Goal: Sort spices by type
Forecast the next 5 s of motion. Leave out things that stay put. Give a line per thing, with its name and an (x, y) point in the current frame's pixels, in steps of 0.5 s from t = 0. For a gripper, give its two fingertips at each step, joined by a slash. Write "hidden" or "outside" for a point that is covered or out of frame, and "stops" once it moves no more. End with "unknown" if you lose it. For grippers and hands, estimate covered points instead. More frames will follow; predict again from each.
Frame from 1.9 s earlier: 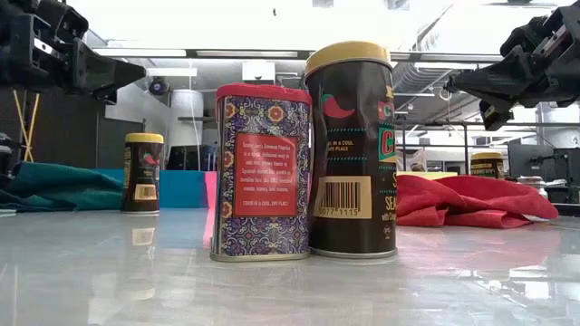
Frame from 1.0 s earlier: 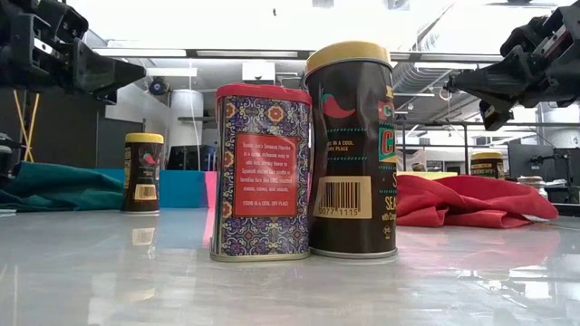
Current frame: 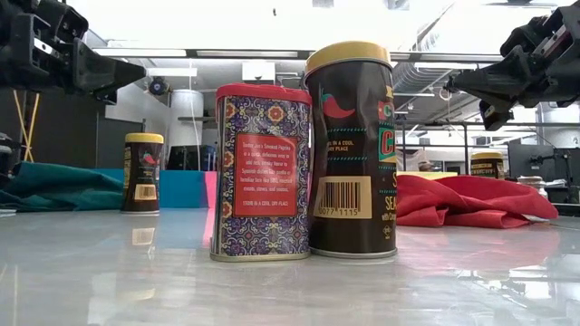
robot's left gripper: (145, 74)/(145, 74) (145, 74)/(145, 74) (145, 74)/(145, 74) (145, 74)/(145, 74) (145, 74)/(145, 74) (145, 74)/(145, 74) (144, 69)/(144, 69) outside outside (163, 52)/(162, 34) (165, 116)/(137, 107)

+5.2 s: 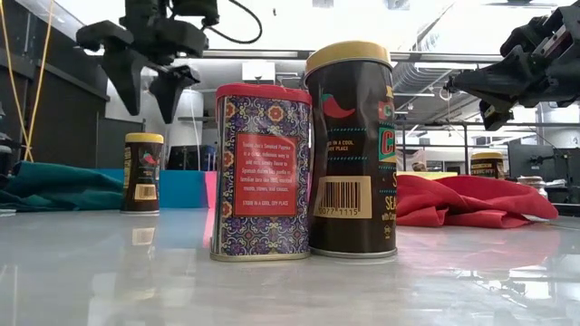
black seasoning can with yellow lid: (142, 174) (143, 174) (145, 174) (145, 166) (146, 146) (153, 139) (163, 140) (150, 149) (145, 159) (143, 169) (141, 178)
robot's left gripper: (167, 124)/(136, 116) (164, 148)/(131, 146) (163, 161)/(130, 160) (173, 136)/(154, 132) (178, 109)/(179, 112) (136, 142)/(146, 144) (147, 137)/(162, 140) (136, 142)/(152, 144) (130, 156)/(147, 161) (130, 162)/(150, 168) (133, 159)/(153, 165)

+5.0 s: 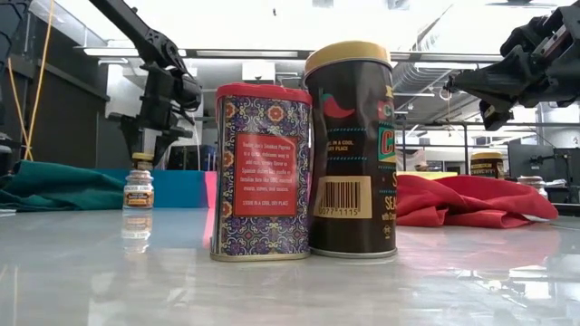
robot's left gripper: (133, 159)/(153, 165) (135, 152)/(153, 157) (193, 119)/(209, 117) (306, 35)/(308, 5) outside outside outside outside outside (351, 15)/(351, 15) (353, 19)/(353, 19)
robot's right gripper: (453, 84)/(453, 84) (453, 84)/(453, 84) (453, 84)/(453, 84) (453, 84)/(453, 84) (451, 44)/(451, 44) outside outside outside outside outside outside

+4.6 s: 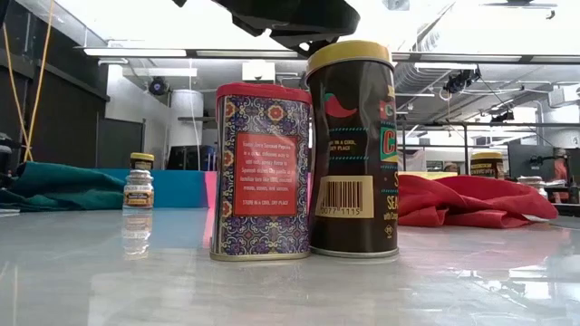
dented black seasoning can with yellow lid: (353, 150) (361, 153) (369, 156) (309, 170) (211, 172) (177, 173) (177, 173) (177, 173) (179, 174) (181, 165) (179, 114)
robot's left gripper: (352, 14)/(352, 14) (354, 35)/(354, 35) (365, 89)/(365, 89) (302, 133)/(302, 133) (209, 134)/(209, 134) (178, 118)/(178, 118) (175, 106)/(172, 104) (183, 126)/(165, 116) (193, 155)/(174, 154) (186, 171)/(172, 170) (186, 98)/(187, 100)

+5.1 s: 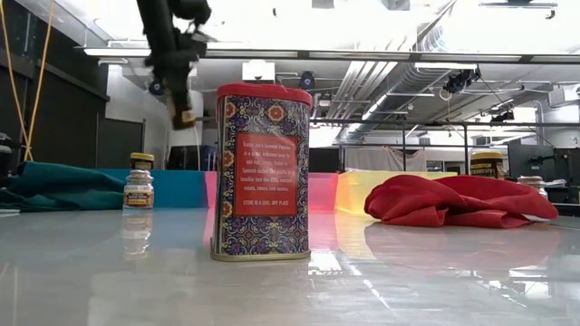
dented black seasoning can with yellow lid: (179, 101) (173, 133) (168, 166) (168, 178) stops
robot's left gripper: (175, 104)/(181, 106) (154, 153)/(169, 154) (158, 166)/(176, 168) (157, 168)/(178, 171) (186, 128)/(206, 126) (250, 74)/(261, 62) (242, 7)/(242, 7) outside outside outside outside
robot's right gripper: outside outside outside outside outside (451, 68)/(451, 68) (504, 134)/(504, 134) (481, 140)/(481, 140) (481, 153)/(481, 153) (471, 155)/(471, 155) (482, 152)/(482, 152)

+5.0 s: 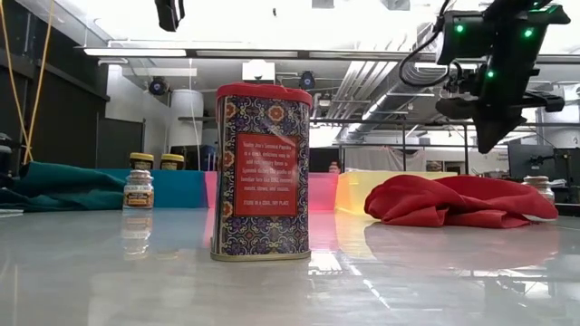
black seasoning can with yellow lid: hidden hidden hidden hidden hidden (431, 122) (377, 72) (322, 26) (312, 14) (314, 7) (314, 2)
robot's left gripper: outside outside outside outside outside outside outside outside/(297, 15) outside/(296, 15) outside/(311, 13) outside/(313, 12)
robot's right gripper: (482, 152)/(482, 152) (484, 159)/(487, 159) (469, 166)/(506, 166) (473, 194)/(513, 190) (472, 209)/(507, 207) (446, 172)/(467, 174) (355, 59)/(366, 72) (312, 27)/(316, 46) (309, 9)/(311, 29) (308, 3)/(309, 23) outside/(308, 19)

